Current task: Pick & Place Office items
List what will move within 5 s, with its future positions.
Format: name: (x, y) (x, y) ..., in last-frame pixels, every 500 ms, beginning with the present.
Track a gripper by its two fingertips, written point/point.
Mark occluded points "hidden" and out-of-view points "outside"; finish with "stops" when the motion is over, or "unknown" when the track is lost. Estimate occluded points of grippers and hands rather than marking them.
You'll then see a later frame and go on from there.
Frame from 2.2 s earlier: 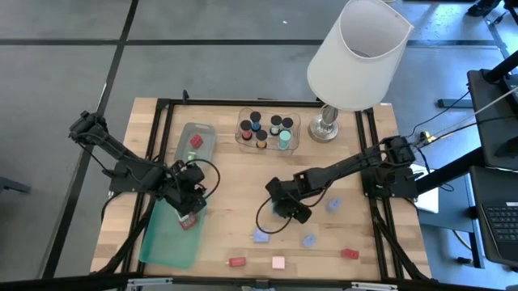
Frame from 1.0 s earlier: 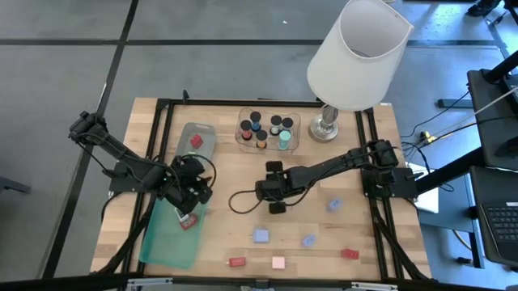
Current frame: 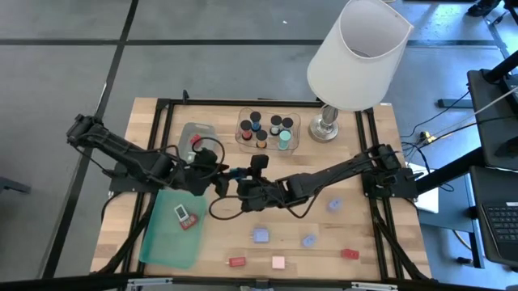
teal eraser: (235, 173) (234, 172) (234, 172) (234, 182) (201, 198) hidden hidden hidden (176, 228) stops
robot's left gripper: (229, 167)/(236, 174) (233, 171)/(236, 174) (234, 172)/(236, 175) (234, 176)/(236, 179) (187, 217)/(188, 220) (170, 227)/(172, 230) (174, 221)/(176, 225) (189, 206)/(191, 211) (220, 195)/(221, 202) stops
robot's right gripper: (237, 177)/(238, 169) (237, 176)/(239, 168) (238, 177)/(239, 168) (249, 199)/(249, 181) (272, 219)/(270, 200) (270, 223)/(269, 203) (268, 223)/(267, 204) (264, 227)/(263, 209) (261, 241)/(260, 224) (261, 242)/(257, 226) (263, 238)/(259, 222)

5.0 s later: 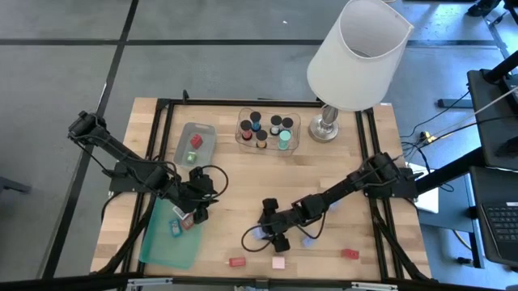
square blue charger: (260, 233) (258, 224) (253, 185) (251, 175) (248, 171) (245, 169) (246, 168) (247, 164) hidden hidden hidden
robot's left gripper: (217, 194)/(218, 201) (219, 187)/(221, 194) (225, 170)/(230, 178) (236, 160)/(244, 169) (241, 166)/(247, 175) (241, 167)/(245, 173) (242, 168)/(245, 172) (242, 162)/(245, 166) (211, 134)/(217, 137) (199, 148)/(205, 151) (198, 156)/(204, 159)
robot's right gripper: (263, 238)/(259, 222) (261, 227)/(259, 215) (254, 191)/(255, 179) (250, 178)/(252, 167) (239, 174)/(242, 162) (244, 173)/(247, 162) (245, 172)/(248, 159) (252, 179)/(255, 160) (267, 187)/(270, 168) (265, 183)/(269, 165) (265, 183)/(269, 165)

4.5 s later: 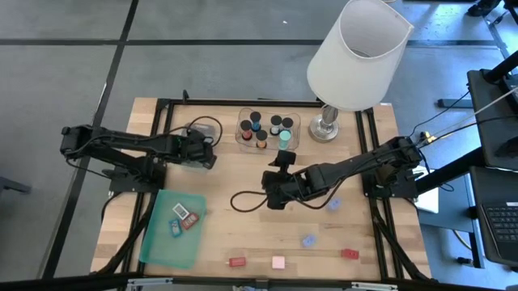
red charger: (236, 262) (236, 262) (236, 262) (236, 262) (236, 262) (236, 262) (236, 262) (236, 263) (239, 255) (240, 197) hidden
robot's left gripper: (199, 148)/(205, 151) (198, 156)/(204, 159) (204, 153)/(211, 159) (223, 178)/(226, 187) (230, 222)/(229, 235) (240, 247)/(236, 264) (240, 257)/(236, 274) (238, 255)/(235, 270) (239, 257)/(238, 264) (242, 196)/(245, 203) (213, 141)/(217, 145)
robot's right gripper: (265, 183)/(269, 165) (265, 183)/(269, 165) (265, 184)/(269, 166) (269, 198)/(271, 179) (269, 201)/(272, 182) (269, 205)/(273, 186) (269, 207)/(273, 188) (269, 207)/(273, 188) (269, 207)/(273, 188) (270, 207)/(272, 188) (269, 196)/(270, 177)

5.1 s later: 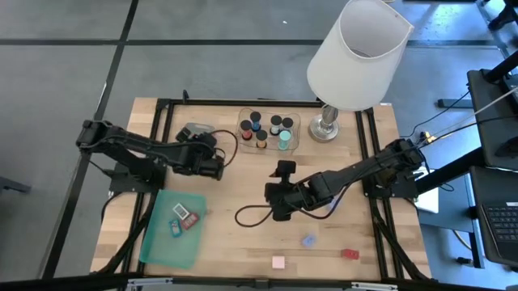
robot's left gripper: (206, 137)/(211, 141) (198, 147)/(202, 151) (197, 147)/(202, 151) (196, 145)/(203, 151) (209, 138)/(216, 144) (223, 147)/(227, 156) (224, 160)/(227, 169) (223, 168)/(225, 178) stops
robot's right gripper: (268, 195)/(270, 176) (268, 194)/(271, 175) (267, 193)/(271, 174) (267, 193)/(271, 174) (267, 193)/(272, 175) (267, 203)/(273, 184) (277, 234)/(274, 215) (284, 254)/(280, 236) (297, 249)/(295, 231) (305, 251)/(301, 233) (307, 245)/(302, 233)

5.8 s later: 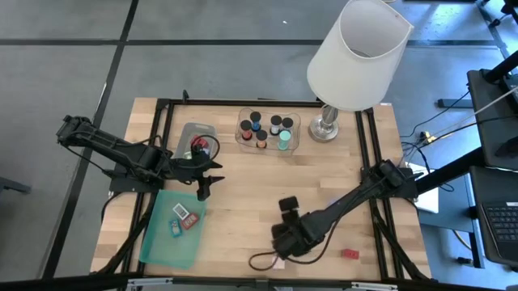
rounded blue charger: hidden hidden hidden (241, 193) (238, 194) (235, 196) (228, 188) (216, 166) (204, 144) (197, 134) (193, 132)
robot's left gripper: (223, 168)/(225, 177) (226, 172)/(226, 183) (227, 186)/(223, 200) (235, 181)/(234, 198) (239, 184)/(238, 199) (238, 190)/(238, 198) (238, 187)/(238, 195) (232, 160)/(234, 167) (204, 135)/(207, 141) (194, 134)/(198, 139) (183, 125)/(188, 128)
robot's right gripper: (288, 225)/(286, 218) (256, 202)/(258, 194) (251, 194)/(254, 186) (236, 195)/(239, 186) (232, 196)/(234, 188) (231, 199)/(233, 190) (239, 208)/(244, 185) (274, 199)/(281, 178) (279, 196)/(286, 176) (279, 195)/(286, 175) (278, 192)/(286, 172)

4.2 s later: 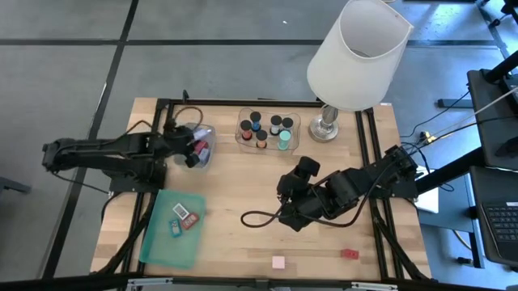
rounded blue charger: (199, 135) (195, 133) (191, 131) (189, 129) hidden hidden hidden hidden hidden hidden hidden
robot's left gripper: (197, 135)/(200, 140) (193, 133)/(197, 137) (180, 126)/(186, 128) (190, 140)/(195, 143) (192, 144)/(197, 146) (193, 144)/(198, 147) (192, 142)/(198, 146) (198, 133)/(206, 139) (201, 135)/(208, 141) stops
robot's right gripper: (279, 196)/(286, 176) (278, 193)/(286, 173) (279, 192)/(285, 171) (278, 190)/(285, 170) (278, 190)/(285, 170) (278, 190)/(285, 170) (278, 190)/(285, 170) (279, 194)/(286, 174) (304, 219)/(310, 200) (338, 212)/(337, 195) (334, 211)/(329, 196)

